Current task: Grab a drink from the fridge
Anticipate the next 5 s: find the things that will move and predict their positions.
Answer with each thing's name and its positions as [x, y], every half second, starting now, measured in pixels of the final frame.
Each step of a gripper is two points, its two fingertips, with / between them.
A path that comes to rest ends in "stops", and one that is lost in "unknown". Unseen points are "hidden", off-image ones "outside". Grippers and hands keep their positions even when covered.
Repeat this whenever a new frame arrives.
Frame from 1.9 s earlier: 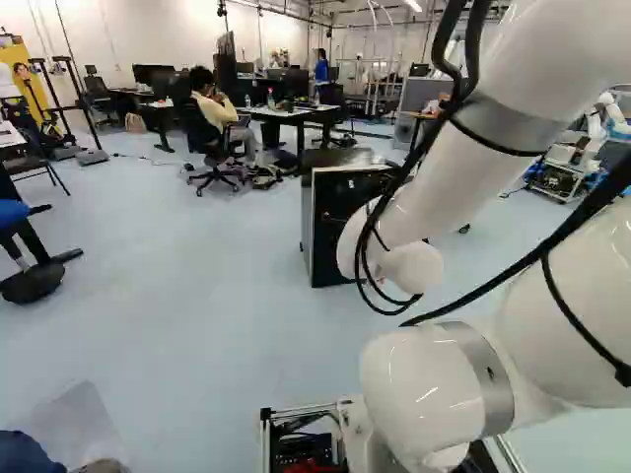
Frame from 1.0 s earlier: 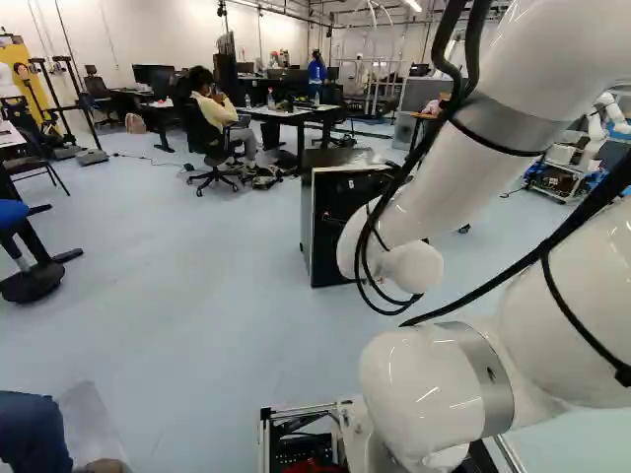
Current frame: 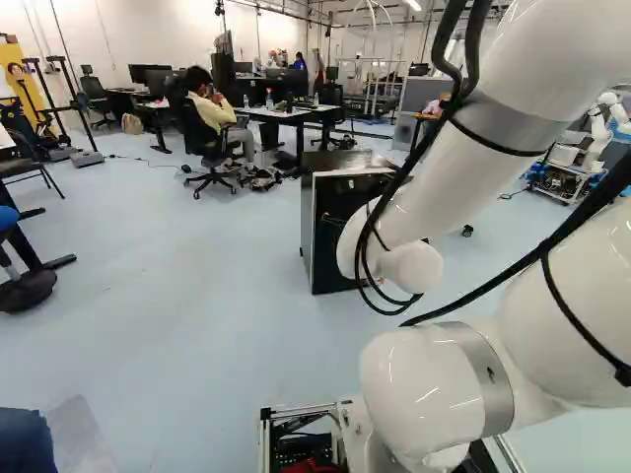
black mini fridge door: [354, 232] [357, 237] [360, 241] [363, 246] [366, 249] [368, 253] stops
robot's right gripper: [326, 212]/[369, 211] [326, 212]/[369, 211] [326, 212]/[369, 211] [326, 212]/[369, 211] [326, 212]/[369, 211] [326, 212]/[369, 211] [326, 212]/[369, 211] [324, 211]/[367, 210] [319, 206]/[361, 207] [312, 202]/[354, 205] [306, 206]/[347, 211]

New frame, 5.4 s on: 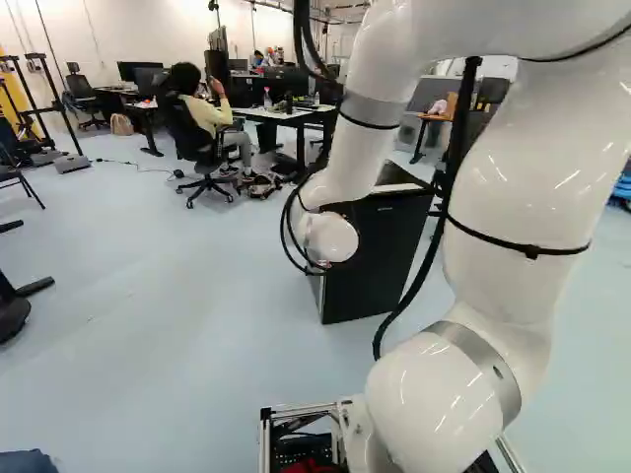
robot's right gripper: [302, 209]/[341, 215] [302, 210]/[340, 218] [305, 210]/[342, 219] [311, 209]/[347, 220] [318, 208]/[352, 221] [324, 204]/[355, 219] [322, 200]/[352, 216] [326, 199]/[355, 215] [331, 198]/[359, 215] [335, 199]/[364, 216] [338, 202]/[368, 219]

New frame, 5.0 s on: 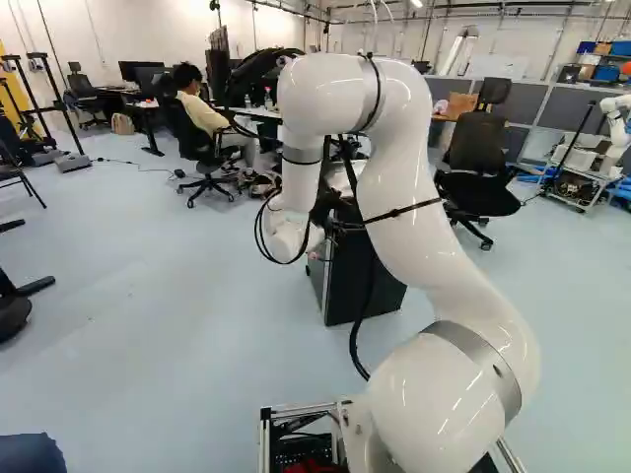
black mini fridge door: [373, 257] [374, 260] [375, 263] [375, 263] [374, 262] [374, 261] [374, 260] [376, 265] [379, 269] [387, 274] [397, 280]
robot's right gripper: [338, 202]/[368, 219] [340, 207]/[371, 223] [341, 211]/[374, 227] [341, 212]/[375, 227] [337, 210]/[370, 225] [335, 207]/[367, 222] [337, 203]/[368, 220] [347, 205]/[377, 223] [356, 214]/[387, 233] [371, 224]/[405, 244] [390, 234]/[427, 256]

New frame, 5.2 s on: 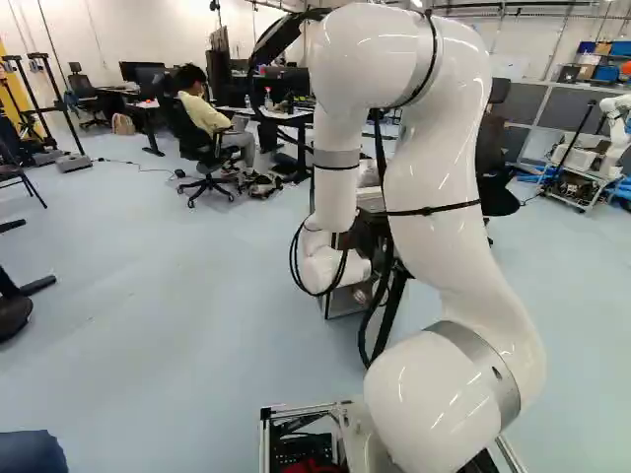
black mini fridge door: [400, 282] [414, 284] [428, 287] [443, 287] [456, 285] [464, 282] [470, 279] stops
robot's right gripper: [400, 237]/[437, 260] [426, 242]/[464, 270] [448, 244]/[482, 275] [471, 245]/[498, 280] [489, 243]/[511, 279] [507, 241]/[522, 278] [524, 239]/[534, 277] [535, 245]/[545, 283] [524, 242]/[547, 280] [500, 234]/[536, 267] [473, 226]/[516, 253]

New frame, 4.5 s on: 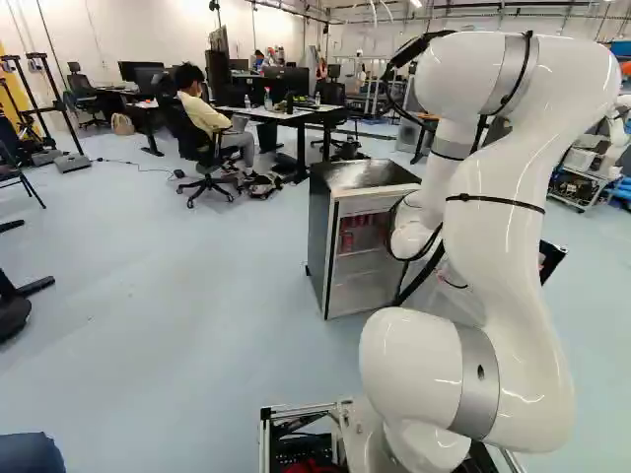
robot's right gripper: [500, 234]/[536, 267] [473, 226]/[516, 253] [449, 215]/[491, 236] [430, 209]/[472, 225] [415, 206]/[456, 217] [401, 204]/[440, 211] [378, 216]/[413, 219] [365, 235]/[399, 236] [363, 242]/[395, 243] [360, 246]/[391, 246] [357, 249]/[386, 249]

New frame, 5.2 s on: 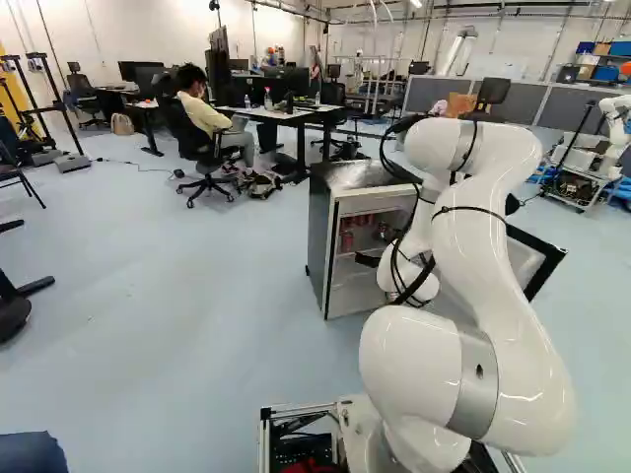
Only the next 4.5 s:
robot's right gripper: [355, 250]/[385, 250] [355, 250]/[383, 251] [355, 246]/[383, 247] [358, 242]/[385, 244] [359, 237]/[386, 240] [361, 234]/[387, 236] [363, 233]/[390, 235] [363, 231]/[388, 233] [362, 229]/[387, 232] [362, 225]/[388, 228]

